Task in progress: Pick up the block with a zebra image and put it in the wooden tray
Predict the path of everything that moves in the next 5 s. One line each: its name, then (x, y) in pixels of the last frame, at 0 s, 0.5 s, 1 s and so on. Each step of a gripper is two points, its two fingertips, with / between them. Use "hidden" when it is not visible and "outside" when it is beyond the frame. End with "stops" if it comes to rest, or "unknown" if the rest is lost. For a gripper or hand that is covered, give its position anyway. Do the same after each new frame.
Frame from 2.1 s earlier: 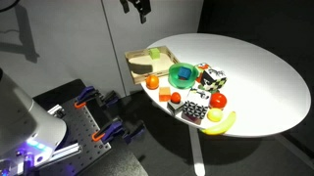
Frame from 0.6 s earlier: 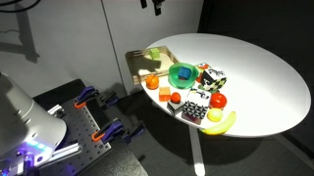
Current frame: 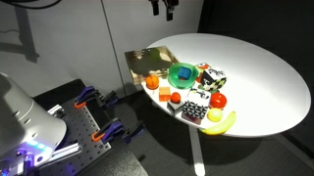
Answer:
gripper: (169, 21)/(157, 16) (182, 27)/(170, 22) (194, 35)/(181, 29) (198, 34)/(184, 28) (199, 37)/(185, 30) (208, 44)/(194, 38) (217, 55)/(204, 48) (223, 62)/(209, 55) (221, 70)/(208, 62) (223, 73)/(210, 66) (226, 76)/(212, 69)

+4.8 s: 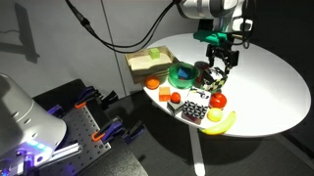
checkered zebra block: (214, 80) (215, 80) (216, 80) (217, 79) (218, 75) (215, 62) (199, 54) (187, 52) (175, 50) (167, 49) (165, 53)
gripper: (226, 75)/(212, 67) (226, 77)/(212, 70) (224, 78)/(214, 73) (221, 75)/(219, 74) (223, 70)/(222, 69) (219, 55)/(218, 55) (203, 48)/(202, 47) (189, 46)/(188, 46) (178, 44)/(177, 44) (169, 41)/(168, 41) (165, 40)/(165, 40)

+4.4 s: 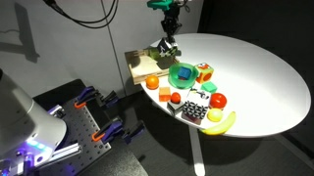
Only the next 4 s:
checkered zebra block: (167, 48) (165, 52) (163, 56) (162, 59) stops
gripper: (170, 42)/(170, 42) (165, 40)/(165, 40) (168, 42)/(165, 41) (175, 41)/(166, 38) (178, 39)/(168, 36) (176, 32)/(166, 28) (176, 27)/(165, 23) (178, 29)/(165, 25) (178, 31)/(165, 26)

